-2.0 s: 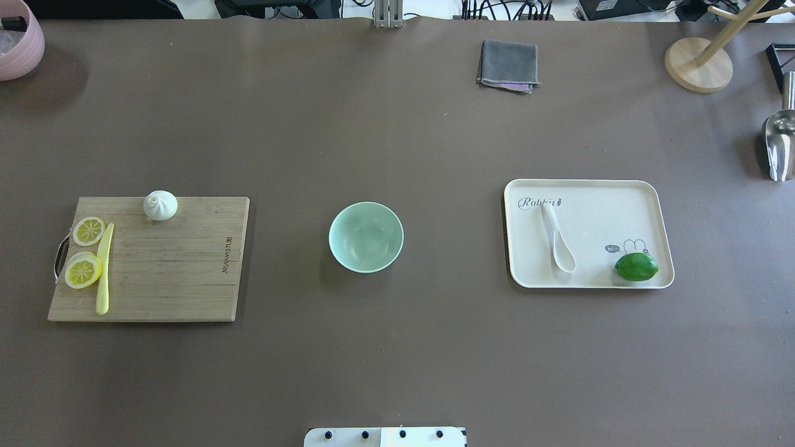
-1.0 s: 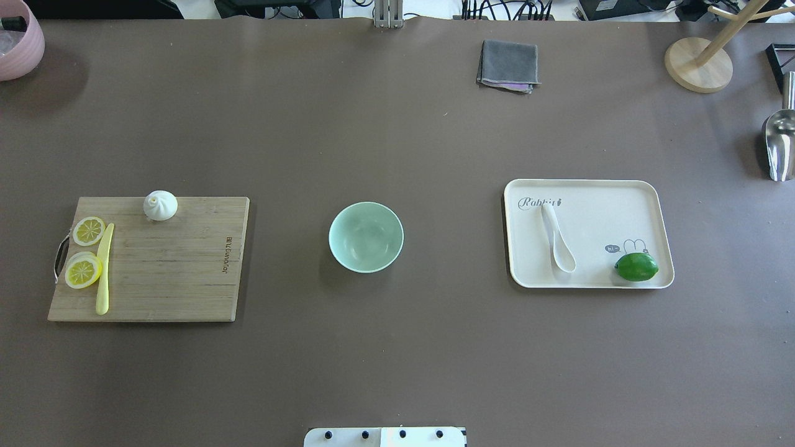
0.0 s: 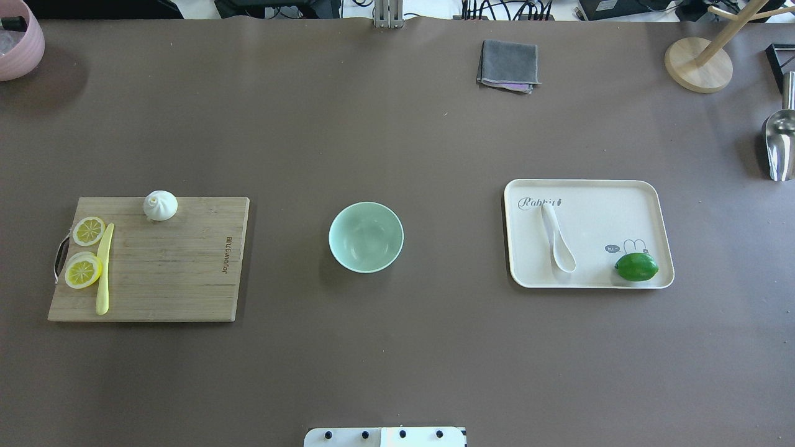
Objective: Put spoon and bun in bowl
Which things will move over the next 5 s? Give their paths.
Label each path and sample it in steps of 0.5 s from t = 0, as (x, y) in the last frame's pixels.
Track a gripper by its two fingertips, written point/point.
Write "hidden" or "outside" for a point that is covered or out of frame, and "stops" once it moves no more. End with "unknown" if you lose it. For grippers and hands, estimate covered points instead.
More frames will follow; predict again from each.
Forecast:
white ceramic spoon: (559, 240) (559, 240) (559, 240) (559, 240) (559, 240) (559, 240) (559, 240) (559, 235) (558, 229) (546, 216) (517, 204)
robot's left gripper: outside outside outside (13, 120)/(54, 134) (77, 136)/(116, 151) (112, 151)/(149, 168) (130, 157)/(167, 175) (133, 156)/(169, 174) (132, 158)/(169, 176) (132, 168)/(169, 186) (135, 191)/(171, 210)
robot's right gripper: outside outside (783, 140)/outside (685, 157)/(726, 152) (622, 181)/(666, 174) (569, 210)/(611, 201) (540, 220)/(581, 213) (537, 228)/(570, 223) (548, 223)/(555, 223) (534, 201)/(541, 200) (505, 186)/(513, 186)

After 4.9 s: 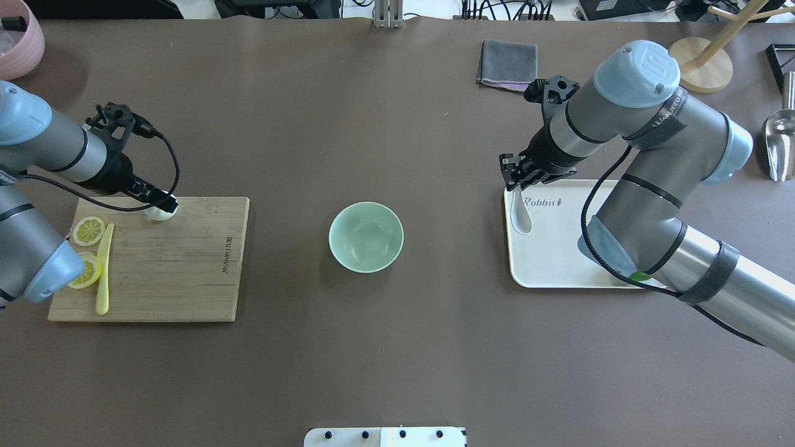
white ceramic spoon: (519, 205) (507, 202) (480, 197) (450, 195) (421, 207) (392, 219) (367, 229) stops
white steamed bun: (160, 206) (161, 205) (167, 194) (175, 183) (193, 175) (211, 166) (233, 162) (283, 184) (331, 212) (371, 242) (375, 244)
robot's left gripper: (137, 187)/(173, 206) (132, 200)/(164, 216) (152, 208)/(158, 210) (164, 185)/(167, 186) (197, 164)/(198, 165) (211, 162)/(213, 162) (222, 165)/(224, 166) (273, 183)/(275, 183) (332, 226)/(334, 226) (357, 243)/(369, 245) (332, 228)/(376, 231)
robot's right gripper: (510, 188)/(517, 188) (495, 182)/(503, 182) (476, 173)/(484, 174) (441, 172)/(450, 174) (393, 190)/(402, 191) (369, 206)/(378, 208) (361, 204)/(378, 206) (371, 180)/(419, 189) (460, 159)/(507, 164) (518, 156)/(564, 157) (581, 157)/(626, 154)

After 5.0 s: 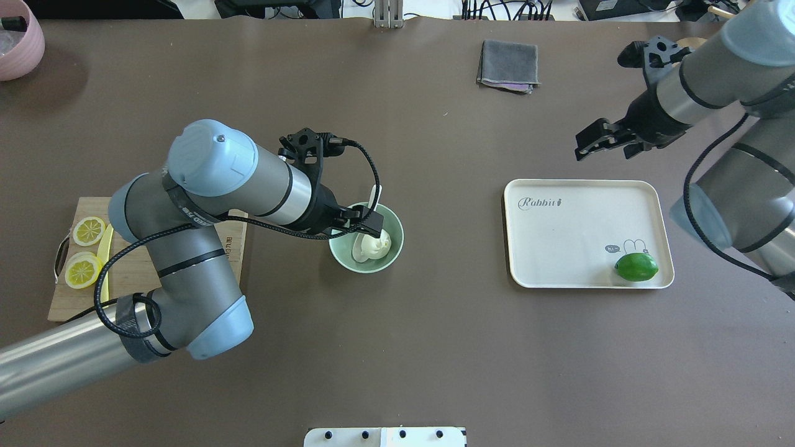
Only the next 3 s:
robot's left gripper: (325, 223)/(370, 226) (218, 157)/(266, 171) (17, 105)/(73, 122) outside outside outside outside
robot's right gripper: (592, 159)/(636, 155) (721, 181)/(765, 168) outside outside outside outside outside

